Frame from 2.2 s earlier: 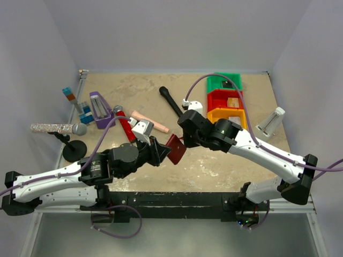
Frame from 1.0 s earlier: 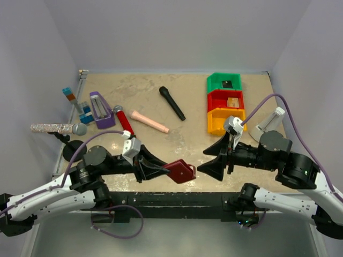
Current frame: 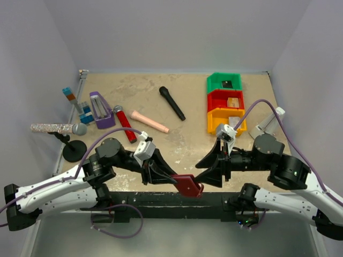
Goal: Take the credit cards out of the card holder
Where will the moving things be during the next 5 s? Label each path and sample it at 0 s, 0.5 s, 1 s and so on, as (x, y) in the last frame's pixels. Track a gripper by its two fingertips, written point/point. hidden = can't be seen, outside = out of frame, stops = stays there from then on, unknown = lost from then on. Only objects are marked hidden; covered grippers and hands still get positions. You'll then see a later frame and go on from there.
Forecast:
red card holder: (188, 185) (189, 186) (189, 184) (190, 175) (194, 163) (193, 153) (191, 154) (190, 154) (190, 154) (190, 152) (186, 151)
gold credit card: hidden hidden hidden hidden hidden (187, 151) (183, 153) (182, 154) (181, 153) (180, 151) (177, 151)
robot's left gripper: (179, 178)/(178, 181) (181, 178)/(180, 181) (184, 176)/(183, 179) (186, 167)/(185, 170) (165, 136)/(175, 148) (170, 145)/(182, 153) (169, 147)/(179, 155) (176, 149)/(179, 152) (176, 150)/(176, 151) stops
robot's right gripper: (194, 177)/(195, 165) (192, 181)/(193, 169) (191, 183)/(192, 170) (187, 176)/(187, 176) (196, 158)/(196, 158) (202, 154)/(202, 154) (198, 156)/(198, 156) (197, 158)/(197, 158) (192, 161)/(205, 153) (191, 154)/(207, 146) (189, 145)/(205, 139)

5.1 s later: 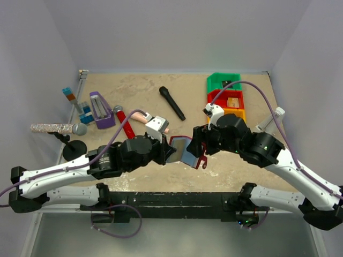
red card holder: (185, 151) (182, 149) (181, 151) (178, 153) (178, 155) (178, 160) (178, 163) stops
gold credit card: (176, 150) (173, 150) (172, 151) (170, 153) (171, 156) (171, 159) (172, 162) stops
robot's left gripper: (174, 148)/(174, 148) (171, 147)/(171, 147) (170, 148)/(170, 148) (168, 152)/(168, 152) (169, 153)/(169, 153) (168, 158)/(168, 158) (169, 161)/(169, 161) (170, 161)/(170, 161) (162, 162)/(168, 162) (158, 157)/(164, 157) (168, 159)/(172, 159)
robot's right gripper: (188, 148)/(201, 142) (189, 156)/(194, 153) (193, 153)/(193, 153) (192, 155)/(202, 151) (195, 160)/(204, 155) (182, 159)/(185, 158) (179, 162)/(182, 161) (181, 166)/(184, 166) (181, 166)/(183, 166) (181, 166)/(185, 166) (178, 157)/(181, 157)

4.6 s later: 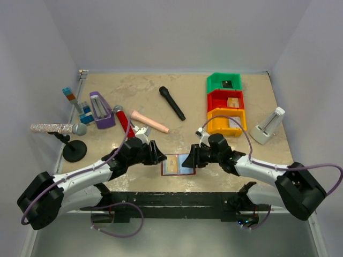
robot's left gripper: (160, 157)/(166, 157) (169, 160)/(172, 160) (167, 164)/(169, 163) (167, 162)/(169, 162) (166, 164)/(168, 163) (166, 164)/(168, 164) (166, 164)/(168, 164) (166, 164)/(168, 164) (164, 165)/(166, 165) (162, 166)/(164, 165) (163, 166)/(164, 166)
robot's right gripper: (182, 165)/(186, 164) (178, 160)/(181, 159) (180, 166)/(183, 166) (177, 162)/(180, 161) (175, 163)/(179, 163) (174, 163)/(179, 164) (174, 164)/(178, 164) (173, 163)/(177, 164) stops

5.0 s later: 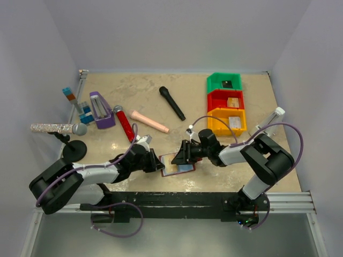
gold credit card: (170, 164) (171, 163) (174, 163) (174, 163) (175, 163) (176, 163) (177, 163) (178, 163) (179, 163) stops
robot's right gripper: (171, 162)/(175, 163) (170, 162)/(173, 162) (170, 163)/(173, 164) (170, 163)/(173, 164) (171, 165)/(174, 165) (172, 165)/(175, 166) (174, 165)/(176, 166) (175, 165)/(178, 165) (176, 165)/(178, 165) (178, 166)/(179, 166) (181, 165)/(181, 165)

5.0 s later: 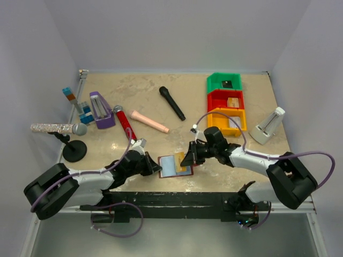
red card holder: (175, 165) (168, 167) stops
gold credit card: (181, 162) (182, 160) (179, 151) (173, 153) (171, 152) (173, 151) (175, 151) (171, 153) (169, 153) (169, 157) (172, 164)
robot's left gripper: (160, 167)/(160, 167) (150, 169)/(150, 169) (148, 158)/(157, 157) (162, 154)/(166, 155) (160, 152)/(164, 155) (159, 152)/(163, 155) (158, 152)/(161, 156) (163, 155)/(165, 159) (165, 157)/(166, 159) (165, 159)/(165, 159) (169, 171)/(169, 171)
robot's right gripper: (181, 165)/(181, 165) (183, 164)/(183, 164) (181, 155)/(181, 155) (172, 157)/(172, 157) (172, 156)/(172, 156) (171, 156)/(171, 156) (175, 154)/(175, 154) (171, 157)/(171, 157) (169, 157)/(169, 157) (169, 160)/(171, 158) (181, 161)/(183, 153)

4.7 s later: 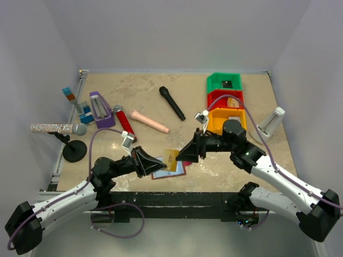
gold credit card: (170, 160) (174, 169) (176, 172) (176, 172) (180, 167) (189, 153) (199, 139) (193, 133) (192, 132) stops
robot's left gripper: (166, 164)/(166, 164) (169, 172)/(169, 172) (170, 175)/(170, 175) (170, 175)/(170, 175) (168, 169)/(169, 175) (148, 150)/(154, 154) (147, 153)/(154, 155) stops
robot's right gripper: (176, 158)/(178, 153) (183, 166)/(185, 159) (183, 167)/(184, 162) (180, 169)/(180, 167) (182, 162)/(182, 162) (205, 145)/(205, 145) (203, 138)/(203, 138) (197, 130)/(197, 130) (195, 129)/(196, 129) (194, 129)/(197, 131) (198, 128)/(203, 130)

